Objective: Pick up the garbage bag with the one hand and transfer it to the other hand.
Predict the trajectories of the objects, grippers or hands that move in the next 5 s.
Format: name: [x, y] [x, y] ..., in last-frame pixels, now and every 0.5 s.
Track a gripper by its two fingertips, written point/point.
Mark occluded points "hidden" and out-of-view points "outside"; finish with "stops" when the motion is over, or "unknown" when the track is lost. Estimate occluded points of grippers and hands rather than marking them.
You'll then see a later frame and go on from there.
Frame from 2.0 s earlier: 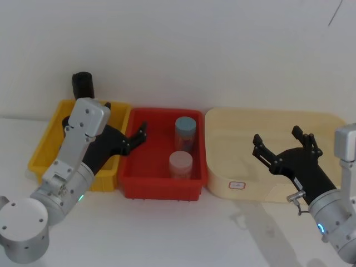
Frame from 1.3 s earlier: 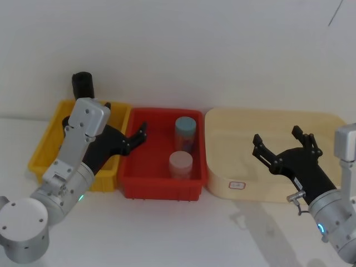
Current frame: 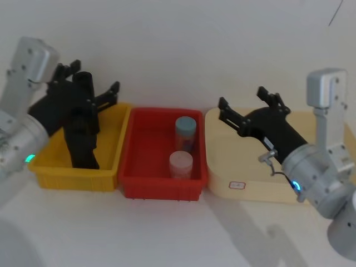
robot's left gripper: [82, 60]/[119, 83] [56, 78]/[90, 101] [40, 107]/[70, 127] [49, 118]/[75, 136] [60, 121]/[85, 139] [71, 124]/[94, 143] [86, 125]/[108, 145] [88, 124]/[108, 142] [93, 127]/[104, 138] stops
robot's right gripper: [220, 98]/[258, 87] [194, 105]/[229, 93] [175, 120]/[208, 108] [166, 130]/[197, 118] [159, 135]/[190, 123] [160, 141]/[190, 129] [162, 147]/[191, 136] [160, 152]/[189, 141] [163, 156]/[191, 144] [164, 156]/[192, 142] [163, 159]/[189, 144]

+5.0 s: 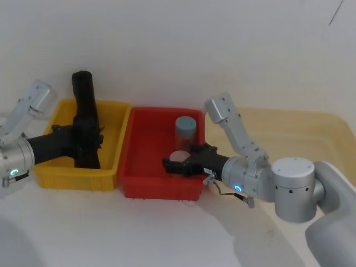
black garbage bag roll: [87, 144] [87, 144] [87, 144] [87, 144] [88, 136] [93, 102] [112, 80] [153, 78] [205, 84] [231, 88] [236, 89]
pink-lidded toothpick jar: [181, 166] [181, 166] [179, 167] [178, 167] [181, 160] [193, 132] [225, 105] [262, 105] [272, 123] [263, 145] [258, 147]
robot's left gripper: [94, 128]/[104, 137] [94, 128]/[104, 137] [94, 128]/[104, 137] [94, 128]/[104, 137] [95, 121]/[105, 130] [100, 81]/[111, 92] [120, 58]/[130, 70] [164, 58]/[171, 70] [221, 66]/[227, 78] [246, 71]/[251, 84] [251, 72]/[256, 85]
robot's right gripper: [163, 159]/[189, 144] [161, 162]/[187, 147] [160, 165]/[183, 150] [162, 163]/[179, 152] [162, 159]/[179, 148] [170, 129]/[189, 117] [208, 92]/[230, 80] [250, 94]/[274, 85] [260, 111]/[282, 105] [255, 117]/[285, 110] [253, 118]/[285, 111]

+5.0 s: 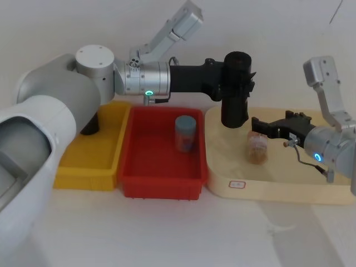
robot's left gripper: [251, 72]/[256, 85] [252, 72]/[257, 85] [252, 72]/[257, 85] [253, 72]/[257, 85] [253, 72]/[257, 85] [253, 72]/[257, 85] [253, 72]/[257, 85] [253, 72]/[257, 85] [253, 72]/[257, 85] [253, 72]/[257, 85] [251, 67]/[260, 91]
robot's right gripper: [253, 118]/[285, 111] [240, 127]/[271, 114] [220, 135]/[251, 117] [221, 125]/[254, 109] [227, 116]/[261, 105] [222, 105]/[257, 95] [215, 99]/[248, 90] [210, 98]/[240, 90] [214, 95]/[232, 91] stops

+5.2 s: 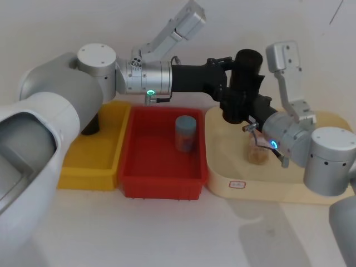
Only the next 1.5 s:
black garbage bag roll: [243, 86] [270, 87] [279, 108] [273, 140]
pink-lidded toothpick jar: [258, 147] [258, 147] [252, 146] [245, 146]
robot's right gripper: [221, 94]/[238, 90] [254, 91]/[271, 90] [268, 97]/[292, 97] [267, 99]/[300, 100]

